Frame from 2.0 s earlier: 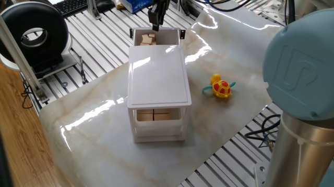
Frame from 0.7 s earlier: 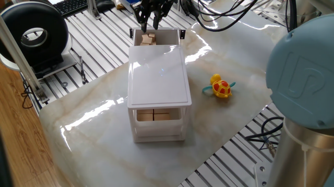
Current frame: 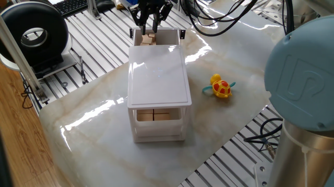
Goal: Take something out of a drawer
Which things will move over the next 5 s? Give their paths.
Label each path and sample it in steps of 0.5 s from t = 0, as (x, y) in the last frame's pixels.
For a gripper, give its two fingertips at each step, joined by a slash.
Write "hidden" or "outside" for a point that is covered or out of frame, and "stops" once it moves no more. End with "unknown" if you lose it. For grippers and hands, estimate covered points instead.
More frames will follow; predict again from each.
gripper: (142, 33)/(153, 31) (142, 32)/(153, 31) (139, 33)/(150, 33) (141, 35)/(152, 35) (142, 36)/(153, 35) (140, 37)/(152, 37) (142, 38)/(153, 38) (144, 39)/(155, 39) (143, 39)/(155, 39) (143, 38)/(155, 38) (140, 38)/(153, 38)

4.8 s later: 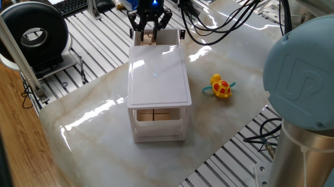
wooden block: (147, 40) (147, 40) (147, 40) (147, 40) (149, 39) (154, 33) (163, 26) (172, 19) (178, 14) (189, 13) (193, 10)
gripper: (141, 38)/(153, 38) (139, 38)/(151, 38) (138, 39)/(151, 38) (145, 40)/(145, 40) (147, 36)/(147, 36) (149, 29)/(150, 29) (155, 22)/(156, 22) (168, 17)/(168, 17) (175, 11)/(176, 11) (184, 10)/(185, 10) (189, 9)/(189, 9)

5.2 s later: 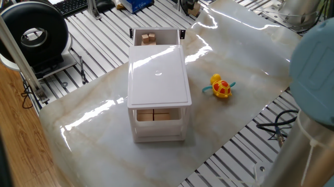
wooden block: (194, 9) (196, 6) (197, 10) (205, 12) (197, 21) (197, 27) (196, 32) (192, 36) (188, 41) (187, 45) (187, 47)
gripper: (191, 5)/(191, 5) (193, 3)/(193, 2) (193, 8)/(193, 7) (202, 11)/(202, 11) (194, 19)/(194, 19) (195, 25)/(195, 25) (193, 33)/(193, 33) (190, 36)/(190, 36) (187, 39)/(187, 39) (185, 43)/(186, 41) (183, 45)/(186, 43)

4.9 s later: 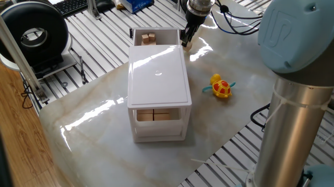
gripper: (184, 44)/(186, 43) (182, 47)/(187, 42) (181, 47)/(187, 41) (183, 44)/(189, 38) (190, 38)/(190, 37) stops

